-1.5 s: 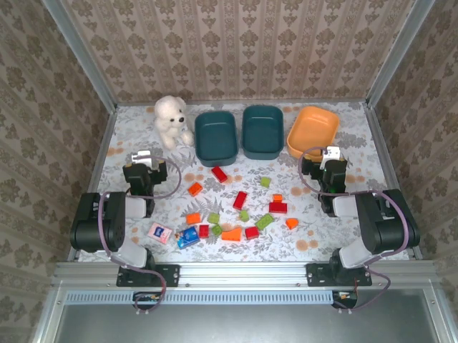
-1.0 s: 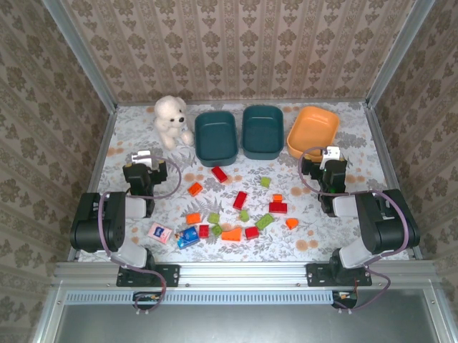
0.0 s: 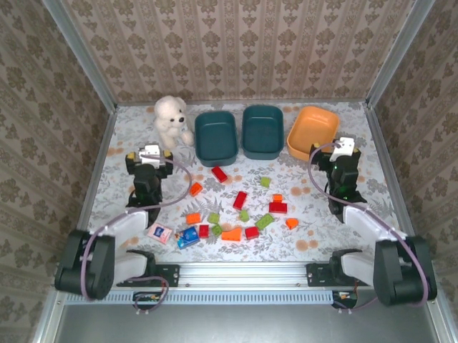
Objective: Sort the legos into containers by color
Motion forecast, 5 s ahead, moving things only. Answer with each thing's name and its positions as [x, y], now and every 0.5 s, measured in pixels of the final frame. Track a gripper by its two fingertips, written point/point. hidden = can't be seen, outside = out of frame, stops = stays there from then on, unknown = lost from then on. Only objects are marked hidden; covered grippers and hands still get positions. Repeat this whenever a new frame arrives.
rounded orange lego: [292, 223] [292, 223] [292, 223] [292, 223] [292, 223] [291, 223] [293, 226] [294, 187] [308, 136] [307, 143] [307, 144]
robot's left gripper: [135, 154]/[163, 152] [124, 136]/[157, 133] [108, 133]/[135, 117] [170, 156]/[198, 153] [198, 181]/[224, 185] [201, 181]/[226, 185] [202, 181]/[227, 185] [208, 175]/[233, 179] [226, 147]/[250, 150] [224, 146]/[249, 148] [211, 155]/[235, 156]
robot's right gripper: [319, 144]/[346, 147] [337, 117]/[371, 122] [343, 113]/[375, 124] [296, 194]/[319, 197] [290, 212]/[307, 224] [287, 216]/[299, 229] [290, 222]/[296, 229] [293, 180]/[299, 185] [309, 136]/[315, 140] [305, 141]/[312, 145] [303, 126]/[315, 133]

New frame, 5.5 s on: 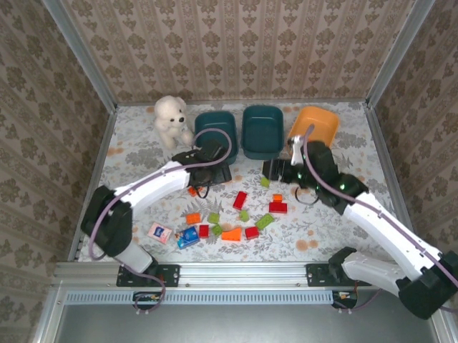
robot's left gripper: [203, 181]/[224, 175] [210, 180]/[225, 173] [212, 182]/[225, 176] [214, 182]/[220, 180] [213, 162]/[220, 160] [212, 149]/[218, 148] [210, 155]/[223, 153] [203, 145]/[223, 142] [200, 154]/[225, 153] [199, 189]/[222, 193] [189, 193]/[212, 196]
robot's right gripper: [264, 165]/[280, 165] [270, 188]/[285, 185] [269, 189]/[284, 186] [267, 189]/[282, 187] [266, 185]/[282, 183] [264, 180]/[279, 179] [262, 182]/[278, 181] [264, 183]/[280, 184] [275, 191]/[293, 193] [266, 203]/[284, 203] [261, 209]/[280, 214]

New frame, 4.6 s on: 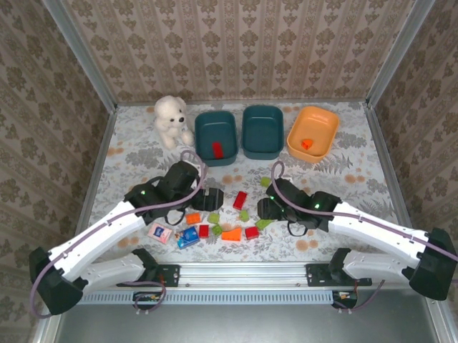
long green lego: [265, 222] [265, 222] [265, 222] [264, 215] [254, 175] [259, 138] stops
robot's left gripper: [197, 193]/[220, 197] [189, 193]/[211, 197] [187, 194]/[210, 197] [185, 194]/[208, 197] [194, 192]/[216, 195] [191, 177]/[214, 175] [188, 175]/[211, 172] [185, 176]/[207, 172] [206, 183]/[226, 186] [261, 195]/[274, 212] [267, 196]/[281, 216]
robot's right gripper: [263, 207]/[281, 207] [260, 210]/[278, 217] [259, 215]/[272, 226] [265, 219]/[271, 225] [258, 163]/[264, 168] [258, 128]/[264, 130] [257, 134]/[268, 139] [257, 112]/[271, 117] [264, 164]/[279, 166] [299, 189]/[316, 194] [306, 193]/[324, 199]

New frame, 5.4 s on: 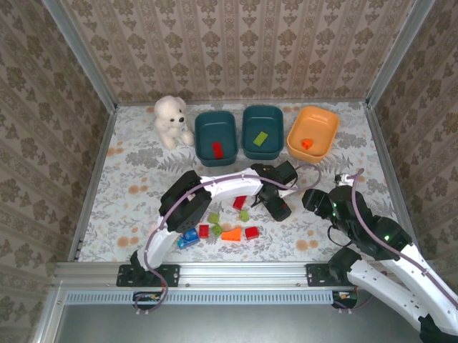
long red lego: [278, 207] hidden hidden hidden [222, 142] [224, 142] [226, 142] stops
robot's left gripper: [269, 198]/[281, 216] [273, 205]/[278, 213] [266, 193]/[271, 198] [228, 140]/[235, 141] [222, 138]/[228, 137] [219, 143]/[232, 141] [182, 137]/[199, 129] [147, 200]/[164, 189] [138, 219]/[156, 208] stops
robot's right gripper: [307, 193]/[325, 199] [309, 192]/[327, 198] [311, 189]/[329, 195] [290, 183]/[308, 187] [284, 182]/[302, 186] [280, 183]/[297, 186] [229, 189]/[248, 182] [186, 192]/[205, 190] [187, 187]/[206, 192] [190, 186]/[204, 192] [196, 188]/[202, 190]

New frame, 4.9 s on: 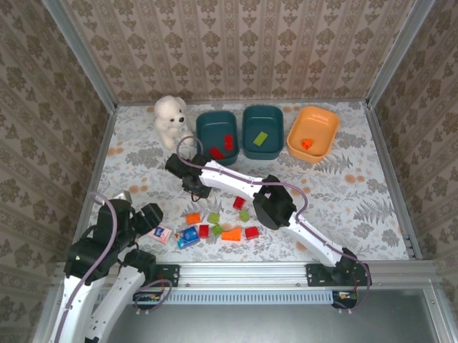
orange lego brick: [195, 189] [234, 175] [274, 162] [313, 148] [313, 151] stops
robot's left gripper: [139, 220]/[157, 209] [162, 205]/[179, 198] [210, 180]/[228, 178] [218, 174]/[236, 174] [216, 176]/[234, 177] [212, 175]/[231, 178] [218, 191]/[234, 197] [210, 204]/[228, 207] [208, 216]/[223, 218] [210, 219]/[219, 221] [233, 174]/[241, 175]
robot's right gripper: [195, 189]/[203, 192] [229, 158]/[236, 160] [313, 144]/[319, 147] [312, 145]/[318, 148] [308, 148]/[320, 154] [306, 112]/[320, 120] [279, 188]/[292, 188] [280, 204]/[293, 204] [278, 205]/[291, 205] [277, 205]/[291, 205] [280, 194]/[294, 195]

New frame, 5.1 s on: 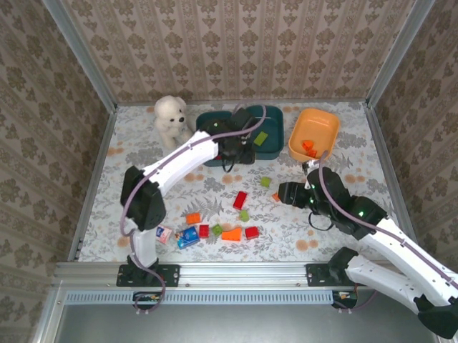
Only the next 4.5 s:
robot's left gripper: [240, 161]/[248, 161] [256, 145]/[263, 145] [257, 148]/[263, 147] [256, 147]/[268, 146] [208, 133]/[221, 127] [138, 191]/[153, 180] [124, 226]/[139, 215] [124, 227]/[140, 217] [133, 225]/[148, 216] [178, 199]/[192, 194]
robot's right gripper: [281, 188]/[296, 189] [288, 164]/[303, 168] [292, 163]/[307, 168] [291, 164]/[306, 170] [241, 183]/[257, 177] [182, 218]/[204, 206] [182, 221]/[206, 215] [189, 219]/[205, 216] [193, 209]/[205, 207] [279, 140]/[291, 144]

